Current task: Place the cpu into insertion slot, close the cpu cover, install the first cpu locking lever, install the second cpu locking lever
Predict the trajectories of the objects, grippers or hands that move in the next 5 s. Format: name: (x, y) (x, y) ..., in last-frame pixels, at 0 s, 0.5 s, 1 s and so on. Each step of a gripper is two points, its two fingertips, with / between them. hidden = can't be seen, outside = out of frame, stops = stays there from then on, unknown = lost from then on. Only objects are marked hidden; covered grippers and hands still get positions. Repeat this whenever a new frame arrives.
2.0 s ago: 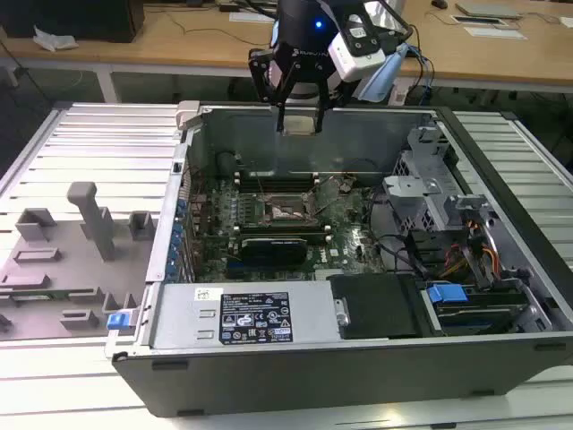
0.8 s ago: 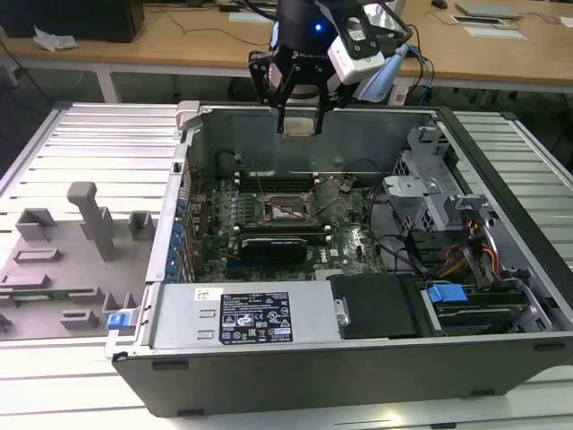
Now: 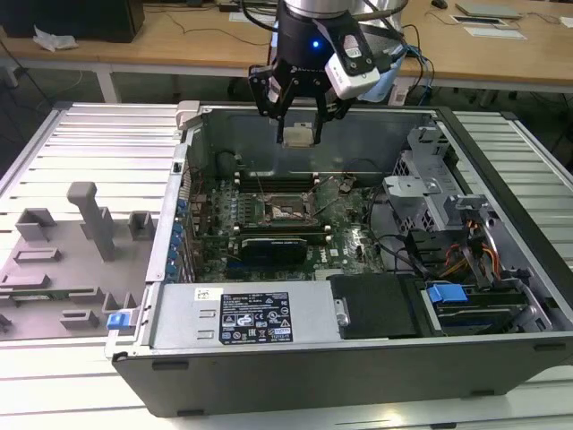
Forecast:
silver CPU chip: (298, 137) (298, 142) (297, 147) (297, 151) (297, 154) (298, 156) (299, 158) (300, 159) (301, 161) stops
gripper: (313, 140)/(282, 139) (313, 147)/(282, 146) (312, 153)/(282, 152) (312, 157)/(282, 156) (312, 160)/(283, 157) (314, 163)/(285, 158) (314, 165)/(286, 157) (315, 167)/(289, 157) (315, 170)/(292, 157) stops

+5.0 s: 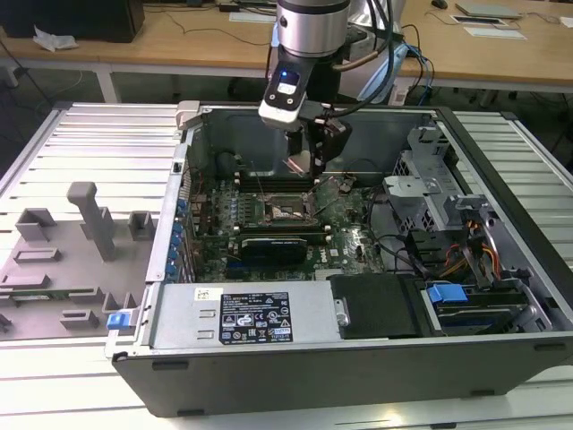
silver CPU chip: (303, 163) (304, 164) (305, 168) (305, 173) (302, 179) (298, 185) (295, 191) (292, 197) (290, 200) (289, 202) (288, 205)
gripper: (315, 174)/(296, 158) (314, 177)/(299, 160) (312, 181)/(301, 162) (310, 186)/(303, 167) (306, 191)/(301, 172) (300, 199)/(296, 180) (295, 204)/(292, 185) (292, 210)/(290, 191) (292, 214)/(289, 195) (289, 214)/(287, 196) (288, 217)/(286, 199)

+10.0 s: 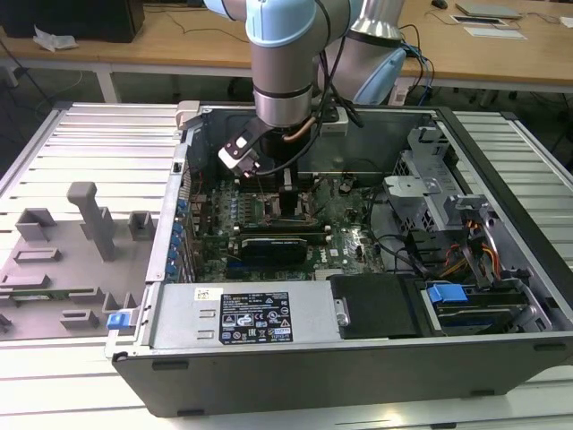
gripper: (288, 216)/(286, 195) (288, 208)/(287, 205) (288, 206)/(288, 205) (288, 199)/(288, 199) (289, 188)/(289, 188) (290, 181)/(290, 181) (290, 181)/(290, 181) (290, 181)/(290, 181) (290, 181)/(290, 181) (290, 179)/(290, 179) (286, 178)/(286, 178)

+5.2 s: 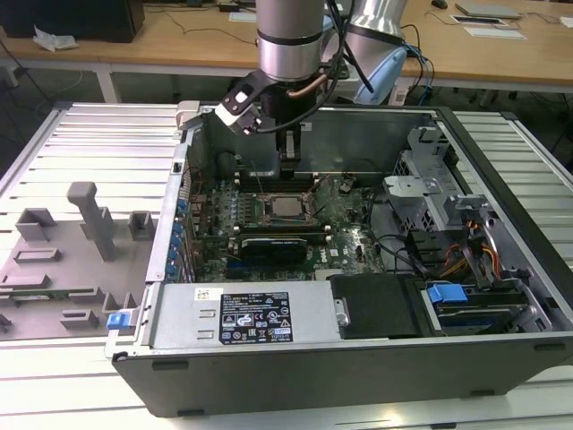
metal CPU socket cover: (323, 195) (323, 195) (323, 195) (323, 195) (323, 195) (323, 195) (323, 195) (321, 193) (318, 192) (315, 192) (311, 191)
gripper: (286, 178)/(286, 178) (298, 178)/(298, 178) (319, 179)/(319, 179) (330, 179)/(330, 179) (340, 180)/(340, 179) (343, 182)/(343, 182) (343, 187)/(343, 186) (341, 188)/(341, 188) (334, 188)/(333, 187) (330, 187)/(330, 187) (325, 186)/(325, 185)

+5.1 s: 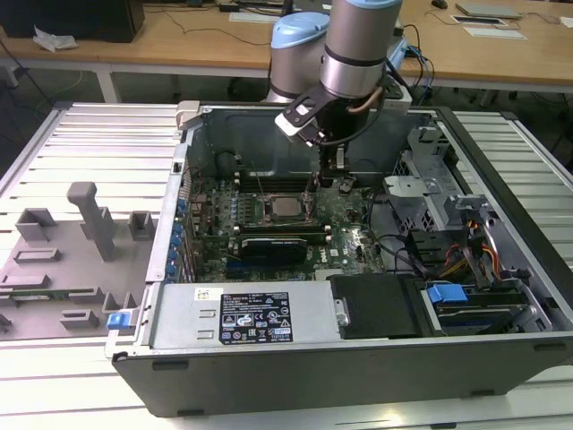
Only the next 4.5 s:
metal CPU socket cover: (310, 191) (294, 202) (287, 207) stops
gripper: (323, 185)/(323, 185) (314, 184)/(314, 184) (312, 184)/(312, 184) (307, 187)/(307, 186) (302, 190)/(302, 189) (295, 193)/(295, 193) (292, 194)/(292, 194) stops

